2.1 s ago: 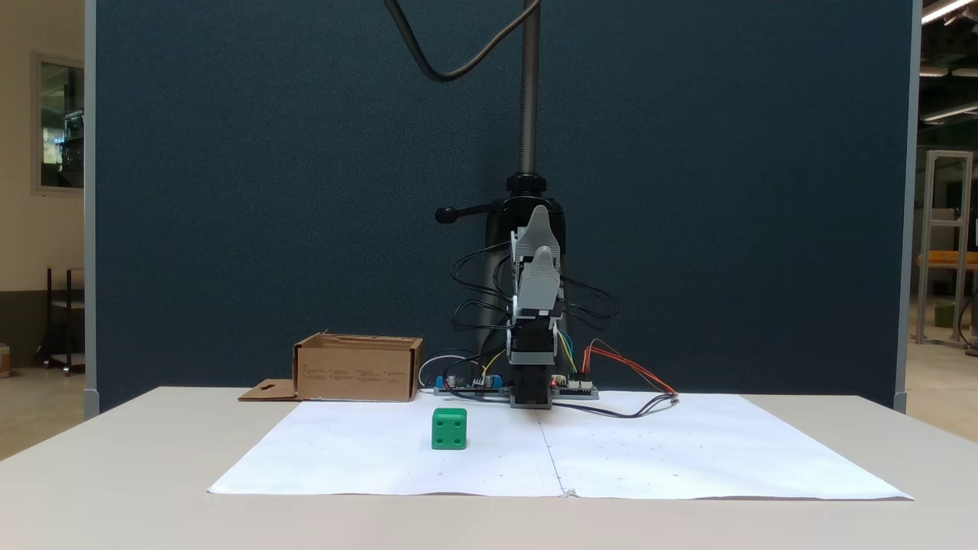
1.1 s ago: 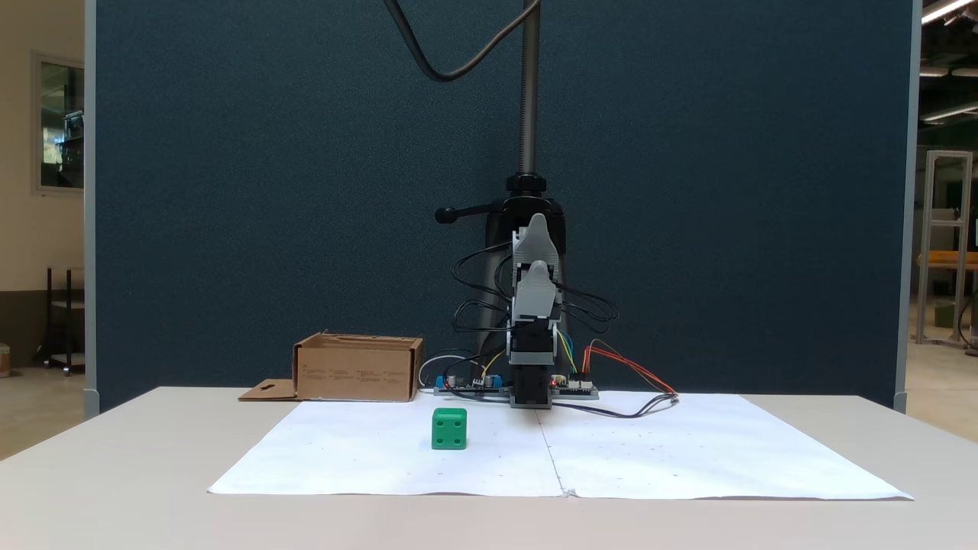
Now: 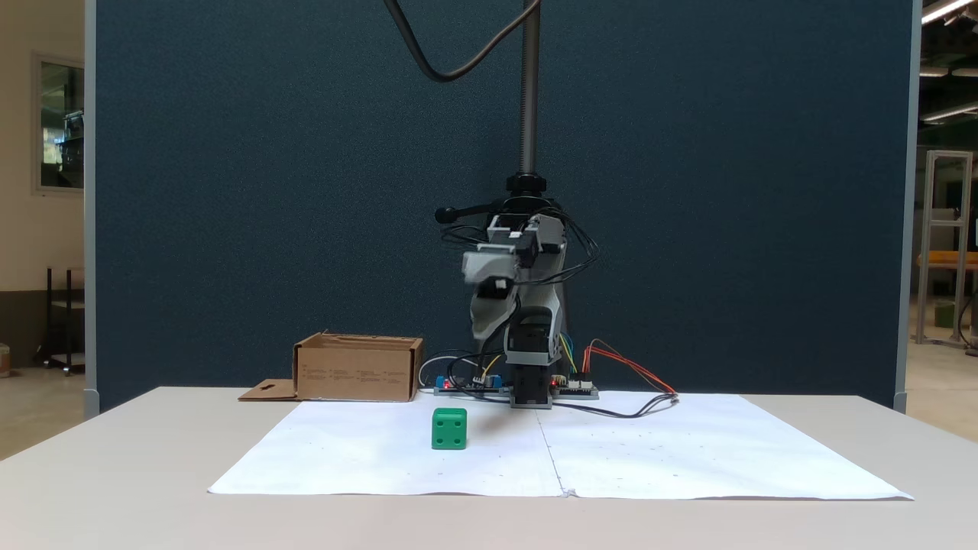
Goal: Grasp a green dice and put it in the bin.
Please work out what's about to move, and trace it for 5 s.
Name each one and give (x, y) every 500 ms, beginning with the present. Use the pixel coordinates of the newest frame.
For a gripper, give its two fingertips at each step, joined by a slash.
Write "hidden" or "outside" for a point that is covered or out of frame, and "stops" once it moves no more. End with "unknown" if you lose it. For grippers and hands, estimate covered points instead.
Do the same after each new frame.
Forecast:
robot gripper: (471, 280)/(480, 338) (467, 342)/(485, 353) (460, 333)/(472, 339) (448, 330)/(459, 335) (448, 352)/(456, 354) (447, 373)/(453, 371) (443, 388)/(450, 384) (444, 401)/(452, 396) (443, 415)/(453, 409) (439, 431)/(451, 423) (439, 442)/(449, 432)

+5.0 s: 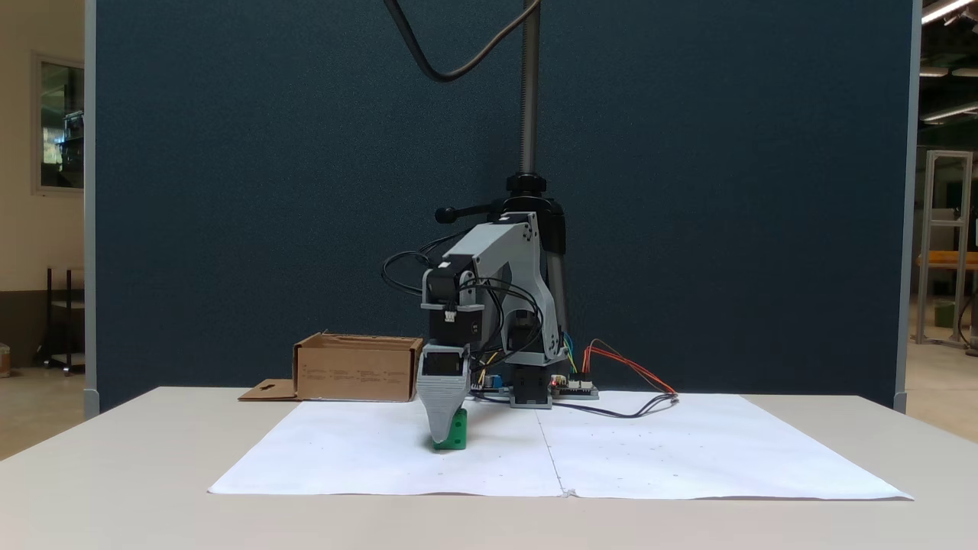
green dice: (449, 428) (449, 426) (434, 371) (397, 337) (360, 303) (362, 336) hidden hidden hidden hidden hidden
robot gripper: (439, 442)/(449, 432) (439, 443)/(451, 432) (417, 385)/(437, 382) (378, 346)/(405, 349) (339, 307)/(373, 315) (338, 332)/(377, 338) (322, 320)/(363, 334) (365, 296)/(397, 324) (425, 272)/(445, 316) (481, 266)/(489, 321) (522, 299)/(521, 354)

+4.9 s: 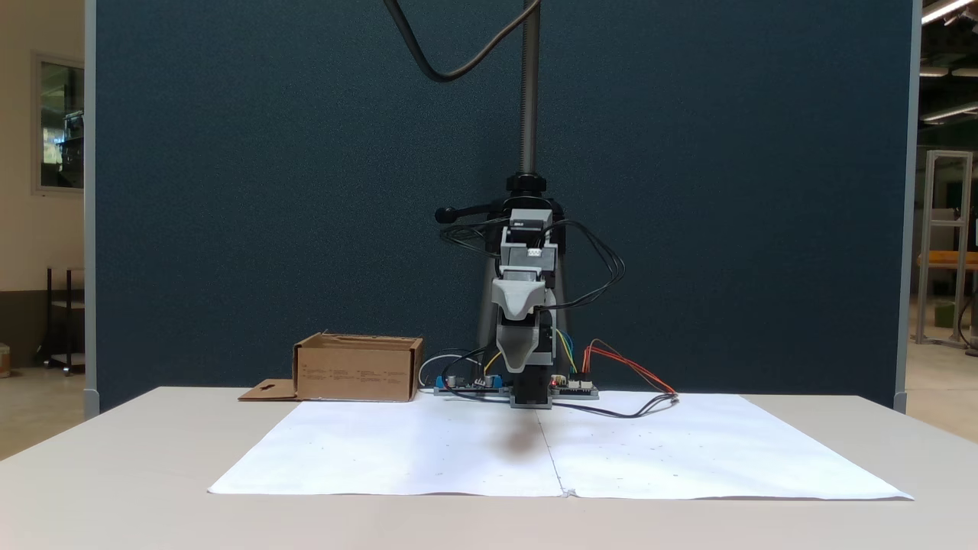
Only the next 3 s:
robot gripper: (516, 318)/(515, 371) (546, 222)/(544, 287) (541, 289)/(539, 348) (538, 317)/(537, 372) (540, 275)/(537, 339) stops

